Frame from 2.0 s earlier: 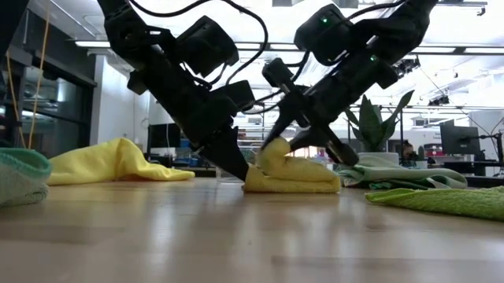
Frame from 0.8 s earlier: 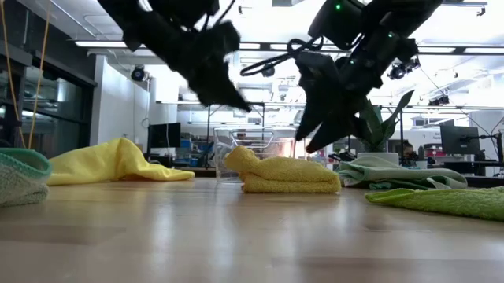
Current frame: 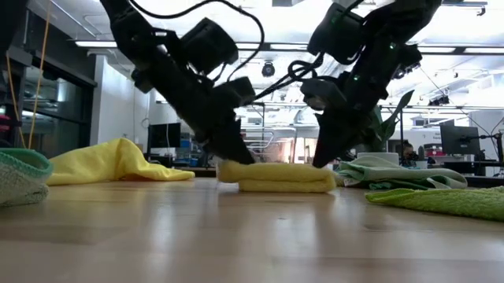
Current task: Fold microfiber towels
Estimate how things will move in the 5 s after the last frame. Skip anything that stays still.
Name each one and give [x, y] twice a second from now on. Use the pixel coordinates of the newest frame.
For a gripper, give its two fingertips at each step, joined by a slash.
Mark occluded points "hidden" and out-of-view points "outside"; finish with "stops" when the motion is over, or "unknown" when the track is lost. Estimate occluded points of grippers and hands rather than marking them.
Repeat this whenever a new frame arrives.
folded yellow towel: [277, 177] [277, 177] [277, 177] [277, 177] [277, 177] [277, 177] [278, 177] [279, 175] [273, 142] [260, 81] [258, 117]
robot's left gripper: [255, 155]/[255, 155] [242, 91]/[242, 91] [231, 27]/[231, 27] [228, 47]/[228, 47] [224, 59]/[224, 59] [223, 61]/[223, 61] [224, 64]/[224, 64] [224, 63]/[224, 63] outside outside outside
robot's right gripper: [315, 167]/[315, 167] [349, 153]/[352, 154] [341, 136]/[359, 160] [320, 157]/[339, 180] [306, 168]/[325, 191] [305, 170]/[325, 192] [306, 171]/[325, 193] [317, 184]/[318, 185] [315, 126]/[315, 126] [275, 41]/[275, 41] [266, 99]/[266, 99]

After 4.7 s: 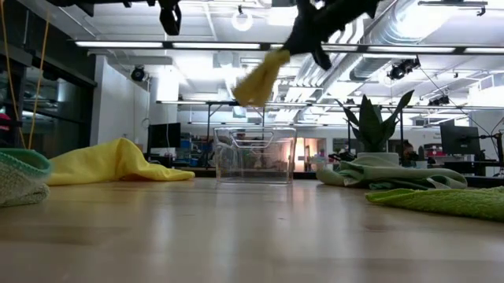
folded yellow towel: [258, 81] [258, 141] [250, 153] [247, 152] [236, 138] [221, 120] [213, 109] [208, 101] [212, 130] [229, 134] [244, 141]
robot's left gripper: outside outside outside outside [208, 9]/[208, 9] stops
robot's right gripper: [276, 58]/[276, 58] [263, 119]/[263, 119] [247, 120]/[247, 120] [253, 128]/[253, 128] [250, 96]/[250, 96] [235, 88]/[235, 88] [231, 110]/[231, 110] [223, 81]/[223, 81] [218, 108]/[218, 108] [244, 120]/[244, 120] [266, 137]/[266, 137]

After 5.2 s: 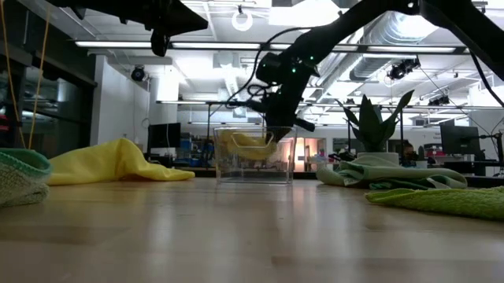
folded yellow towel: [249, 145] [254, 160] [262, 166] [264, 169] stops
pale green towel with teal trim: [17, 178] [17, 178] [17, 178] [17, 178] [17, 178] [17, 178] [17, 178] [17, 178] [17, 178] [16, 178] [53, 174]
robot's left gripper: [207, 13]/[207, 13] [207, 14]/[207, 14] [205, 21]/[205, 21] [205, 22]/[205, 22] [205, 22]/[205, 22] [205, 21]/[205, 21] [204, 16]/[204, 7] outside outside outside outside
robot's right gripper: [268, 147]/[268, 147] [279, 155]/[279, 155] [284, 156]/[286, 156] [278, 148]/[291, 151] [301, 108]/[312, 108] [329, 74]/[337, 89] [325, 42]/[328, 61] [327, 50]/[330, 68] [329, 55]/[333, 72] stops

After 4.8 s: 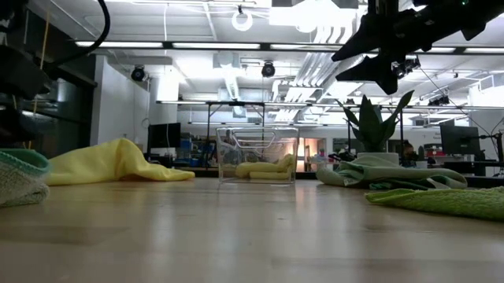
pale green towel with teal trim: [16, 178] [108, 167] [165, 161] [169, 162] [178, 159] [187, 155] [195, 151] [198, 151] [197, 154] [204, 148] [228, 141]
robot's left gripper: outside [132, 56]/[132, 56] [192, 94]/[192, 94] [211, 101]/[211, 101] [242, 54]/[242, 54] [254, 35]/[254, 35] [245, 27]/[245, 27] [247, 29]/[247, 29] [249, 47]/[249, 47] [253, 50]/[253, 49] outside
robot's right gripper: [331, 60]/[335, 77] [328, 54]/[332, 72] [325, 57]/[329, 77] [278, 99]/[282, 114] [238, 149]/[249, 156] [241, 157]/[258, 164] [277, 130]/[277, 130] [291, 80]/[291, 80] [287, 96]/[287, 104] [278, 81]/[279, 93] [299, 70]/[299, 87]

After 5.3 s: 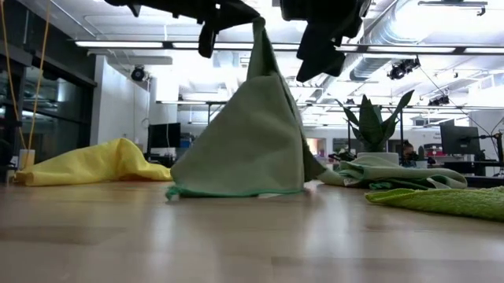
pale green towel with teal trim: [247, 140] [261, 143] [259, 144] [265, 148] [273, 151] [277, 153] [279, 149] [289, 139] [293, 132] [271, 133] [244, 139]
robot's left gripper: [260, 4]/[260, 4] [262, 36]/[262, 36] [261, 39]/[261, 39] [277, 65]/[277, 65] [302, 65]/[302, 65] [306, 66]/[306, 66] [306, 55]/[306, 55] [298, 14]/[298, 14] outside outside [244, 5]/[244, 5]
robot's right gripper: [300, 59]/[300, 80] [284, 20]/[283, 46] [292, 10]/[290, 40] outside/[294, 24] outside/[322, 33] outside/[330, 14] outside outside outside/[404, 25] [365, 36]/[361, 58] [328, 142]/[323, 142]

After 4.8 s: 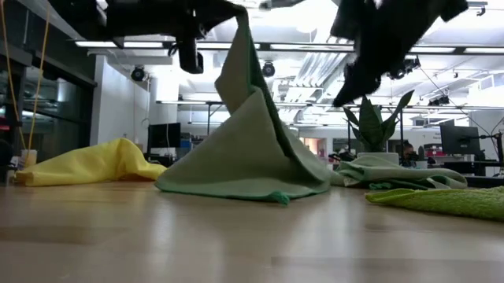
pale green towel with teal trim: [244, 138] [244, 141] [244, 142] [246, 141] [259, 138] [273, 112] [264, 94] [248, 82] [221, 78] [211, 82] [211, 91]
lime green towel: [446, 202] [446, 202] [446, 202] [446, 202] [446, 202] [446, 202] [450, 192] [452, 186] [446, 193] [447, 198] [447, 198]
robot's left gripper: outside [244, 5]/[244, 5] [244, 5]/[244, 5] [244, 4]/[244, 4] outside outside outside outside outside outside outside
robot's right gripper: [336, 102]/[332, 110] [329, 179]/[325, 174] [323, 192]/[323, 184] [330, 191]/[330, 191] [350, 100]/[350, 100] [340, 4]/[340, 4] outside outside outside outside outside

